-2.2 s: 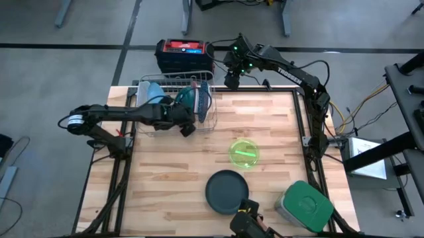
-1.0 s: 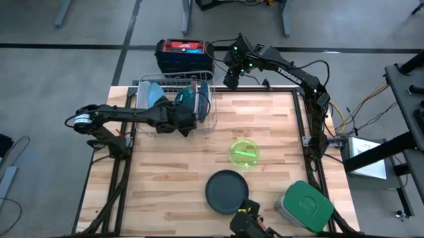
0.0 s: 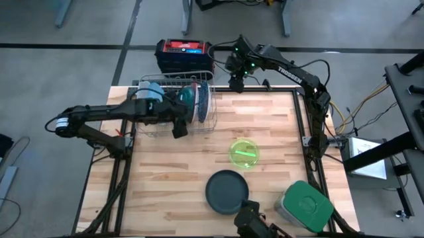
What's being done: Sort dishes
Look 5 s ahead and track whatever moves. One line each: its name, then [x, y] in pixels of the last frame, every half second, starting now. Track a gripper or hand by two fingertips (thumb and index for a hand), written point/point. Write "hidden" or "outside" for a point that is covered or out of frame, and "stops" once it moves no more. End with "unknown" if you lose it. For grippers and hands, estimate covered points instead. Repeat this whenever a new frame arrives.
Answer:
robot's left gripper: [186, 109]/[189, 119] [187, 114]/[190, 123] [186, 112]/[190, 120] [185, 110]/[190, 118] [182, 109]/[185, 113] [187, 115]/[188, 119] [186, 110]/[189, 115] [187, 115]/[191, 121] [186, 114]/[191, 121] [179, 105]/[185, 112] [180, 92]/[184, 101]
robot's right gripper: [228, 83]/[230, 76] [229, 82]/[230, 76] [229, 82]/[230, 76] [229, 82]/[230, 76] [229, 83]/[230, 76] [232, 85]/[233, 79] [233, 80]/[234, 74] [234, 81]/[234, 75] [233, 81]/[234, 75] [233, 81]/[234, 75] [225, 71]/[227, 65]

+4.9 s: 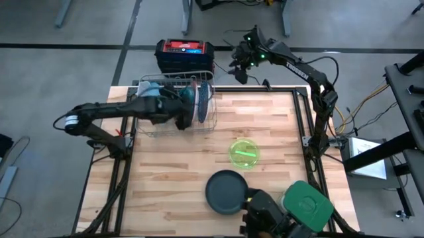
robot's left gripper: [181, 97]/[185, 105] [179, 87]/[179, 88] [185, 78]/[185, 78] [188, 85]/[188, 85] [186, 89]/[186, 89] [184, 97]/[184, 97] [188, 85]/[188, 85] [188, 89]/[188, 89] [187, 93]/[187, 93] stops
robot's right gripper: [228, 74]/[229, 68] [221, 60]/[221, 60] [223, 67]/[223, 67] [223, 71]/[223, 71] [223, 71]/[223, 71] [223, 73]/[223, 73] [221, 74]/[221, 74] [221, 75]/[221, 75] [221, 75]/[221, 75] [219, 77]/[219, 76] [207, 93]/[207, 93]

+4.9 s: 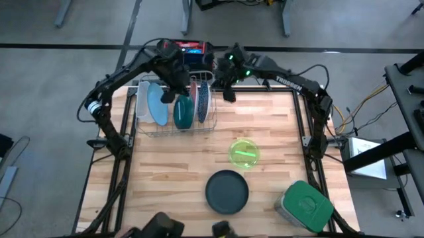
robot's left gripper: [188, 96]/[188, 96] [175, 68]/[175, 68] [165, 51]/[165, 51] [167, 50]/[167, 50] [169, 51]/[169, 51] [169, 51]/[169, 51] [168, 64]/[168, 64] [167, 71]/[167, 71] stops
robot's right gripper: [211, 88]/[211, 88] [197, 111]/[197, 111] [196, 119]/[196, 119] [188, 118]/[188, 118] [181, 112]/[181, 112] [182, 94]/[182, 94] [191, 111]/[191, 111] [194, 123]/[191, 120] [193, 123]/[186, 119] [189, 119]/[184, 116] [185, 116]/[185, 116]

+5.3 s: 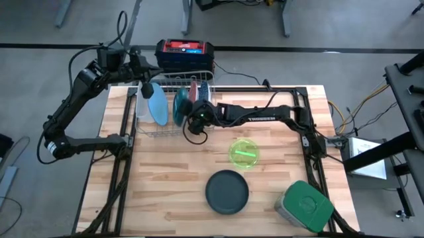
robot's left gripper: [164, 70]/[164, 70] [164, 70]/[164, 70] [165, 72]/[165, 72] [175, 91]/[175, 91] [182, 103]/[182, 103] [183, 111]/[183, 111] [185, 113]/[188, 118] [189, 117]/[192, 122] [181, 110]/[184, 114] [179, 112]/[182, 116] [183, 117]/[185, 121]
robot's right gripper: [184, 110]/[184, 110] [186, 112]/[186, 112] [186, 111]/[182, 108] [190, 114]/[186, 106] [209, 109]/[207, 100] [217, 108]/[216, 100] [227, 108]/[227, 100] stops

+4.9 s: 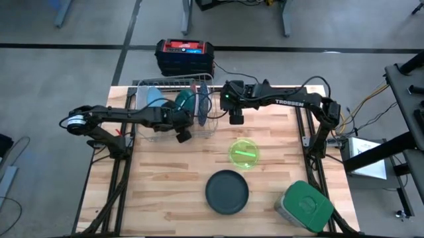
robot's left gripper: [183, 118]/[184, 122] [177, 107]/[179, 111] [175, 105]/[177, 109] [170, 88]/[172, 91] [175, 92]/[176, 95] [177, 100]/[178, 103] [177, 104]/[178, 106] [176, 104]/[177, 106] [178, 88]/[179, 91] [177, 101]/[178, 104] [187, 121]/[187, 121]
robot's right gripper: [229, 108]/[229, 100] [226, 107]/[226, 99] [211, 98]/[211, 89] [189, 115]/[187, 106] [183, 120]/[181, 113] [189, 121]/[186, 114] [189, 121]/[186, 114] [188, 119]/[186, 112] [205, 108]/[204, 100] [222, 113]/[222, 105] [235, 145]/[234, 137]

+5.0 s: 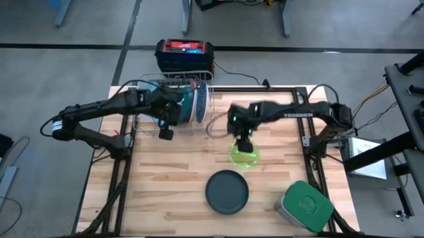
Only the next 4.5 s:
dark gray plate: [227, 192] [227, 192] [227, 192] [227, 186] [221, 171] [212, 161] [231, 170] [185, 118] [164, 94] [168, 102]
human hand: outside outside outside outside outside outside outside outside [187, 235]/[190, 231] [171, 235]/[174, 232]
robot's left gripper: [187, 121]/[187, 121] [185, 117]/[185, 117] [185, 118]/[185, 118] [184, 117]/[184, 117] [177, 119]/[177, 119] [174, 125]/[174, 125] [173, 130]/[173, 130] [147, 105]/[147, 105] [125, 106]/[125, 106] [127, 107]/[127, 107]
robot's right gripper: [235, 145]/[234, 137] [227, 165]/[226, 158] [225, 173]/[223, 166] [222, 169]/[222, 168] [215, 153]/[215, 153] [214, 145]/[214, 145] [256, 167]/[256, 167] [201, 103]/[201, 103] [168, 85]/[168, 85] [165, 103]/[165, 103]

